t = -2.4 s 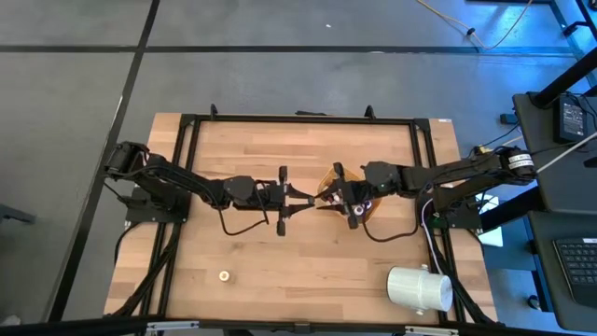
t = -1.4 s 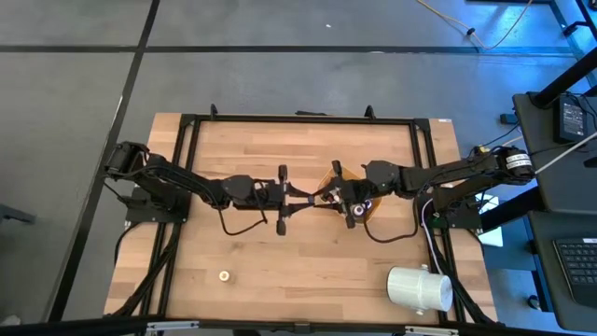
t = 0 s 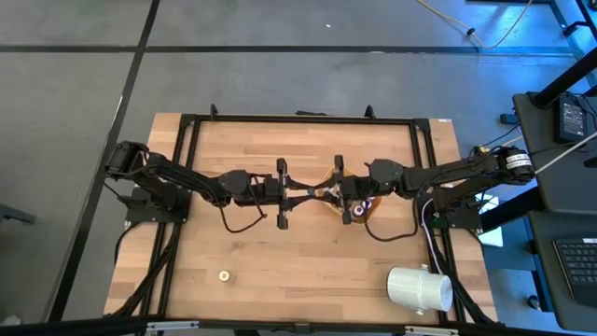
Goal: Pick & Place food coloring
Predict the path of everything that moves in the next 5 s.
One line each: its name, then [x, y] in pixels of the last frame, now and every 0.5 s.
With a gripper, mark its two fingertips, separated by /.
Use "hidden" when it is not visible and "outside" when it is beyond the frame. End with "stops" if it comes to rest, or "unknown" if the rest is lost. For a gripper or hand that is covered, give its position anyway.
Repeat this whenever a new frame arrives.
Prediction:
small purple food coloring bottle: [314, 192] [315, 193] [319, 193] [324, 192] [326, 192] [327, 191] [327, 191] [327, 191] hidden hidden hidden
robot's left gripper: [315, 189]/[315, 195] [315, 189]/[315, 196] [315, 187]/[316, 196] [310, 196]/[310, 209] [298, 210]/[299, 222] [287, 221]/[287, 232] [266, 229]/[267, 239] [273, 233]/[274, 243] [276, 236]/[275, 251] [262, 241]/[265, 256] [227, 255]/[238, 267]
robot's right gripper: [311, 196]/[310, 188] [311, 198]/[310, 194] [311, 195]/[310, 191] [317, 192]/[317, 188] [334, 187]/[335, 184] [333, 193]/[334, 189] [331, 193]/[333, 189] [330, 195]/[333, 187] [323, 193]/[326, 185] stops

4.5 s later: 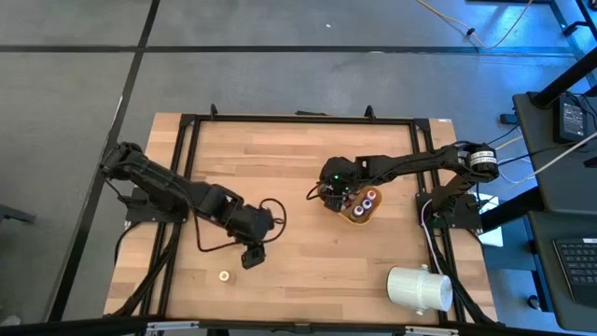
robot's left gripper: [262, 241]/[265, 256] [227, 255]/[238, 267] [221, 265]/[231, 278] [220, 268]/[230, 282] [220, 270]/[228, 281] [229, 271]/[232, 277] [275, 241]/[275, 248] [295, 221]/[294, 228] [301, 224]/[299, 231] stops
robot's right gripper: [323, 193]/[326, 185] [323, 193]/[326, 185] [322, 193]/[326, 185] [322, 193]/[326, 185] [323, 193]/[326, 185] [323, 192]/[326, 184] [339, 194]/[341, 183] [347, 195]/[350, 185] stops

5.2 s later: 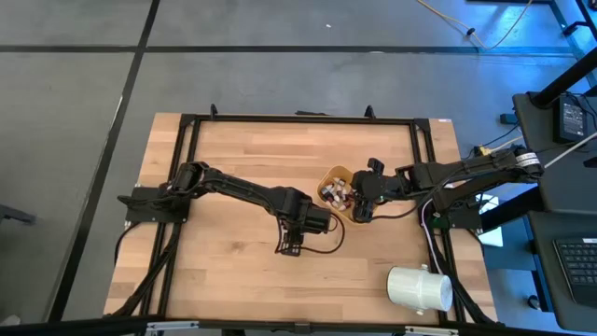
robot's left gripper: [298, 225]/[296, 236] [295, 219]/[292, 234] [288, 223]/[285, 240] [271, 214]/[268, 230] stops
robot's right gripper: [347, 195]/[350, 185] [347, 195]/[350, 185] [337, 196]/[339, 185] [316, 202]/[318, 185] [309, 229]/[305, 211] [304, 242]/[299, 228] [304, 235]/[298, 222] [301, 238]/[295, 225] stops

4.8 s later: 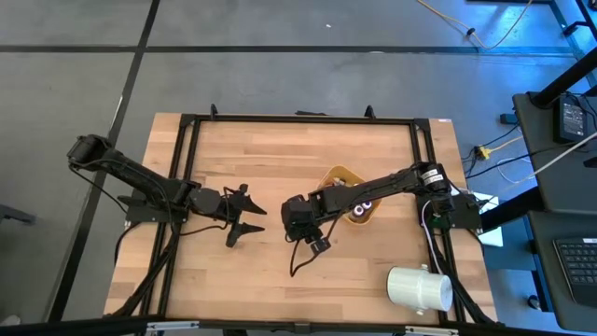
robot's right gripper: [302, 238]/[297, 229] [302, 239]/[297, 229] [302, 238]/[297, 228] [301, 237]/[297, 229] [303, 236]/[299, 229] [324, 220]/[321, 212] [341, 203]/[340, 195] [349, 197]/[350, 189] [349, 200]/[349, 193] [346, 191]/[346, 183] [354, 185]/[354, 178]

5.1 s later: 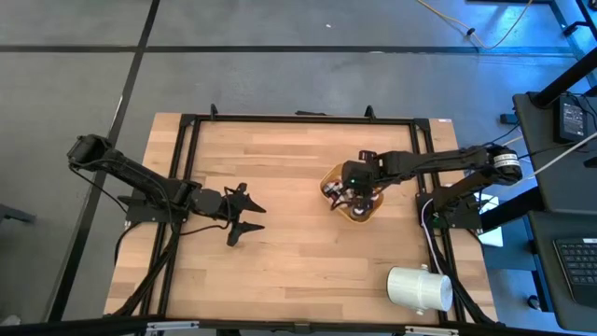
robot's left gripper: [267, 212]/[265, 227] [267, 212]/[265, 227] [267, 212]/[265, 227] [266, 214]/[265, 228] [266, 215]/[264, 230] [266, 215]/[264, 230] [266, 215]/[264, 230] [266, 213]/[264, 228] [260, 203]/[256, 217] [248, 190]/[242, 204] [241, 191]/[235, 206]
robot's right gripper: [355, 186]/[356, 179] [355, 187]/[355, 180] [357, 185]/[358, 177] [353, 184]/[354, 175] [356, 186]/[357, 178] [356, 187]/[358, 178] [355, 187]/[357, 173] [356, 199]/[358, 184] [366, 205]/[366, 189] [375, 199]/[376, 184] [380, 197]/[380, 182]

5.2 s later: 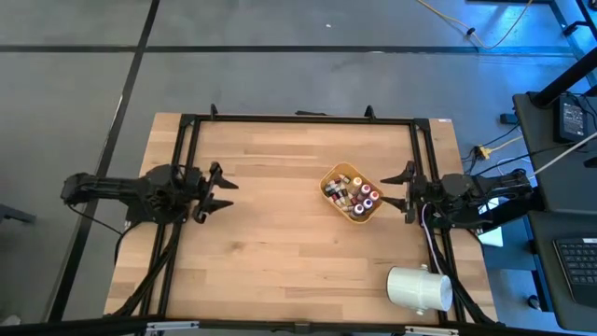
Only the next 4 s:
robot's right gripper: [380, 197]/[381, 182] [380, 196]/[381, 180] [384, 211]/[381, 194] [382, 213]/[378, 196] [378, 216]/[375, 200] stops

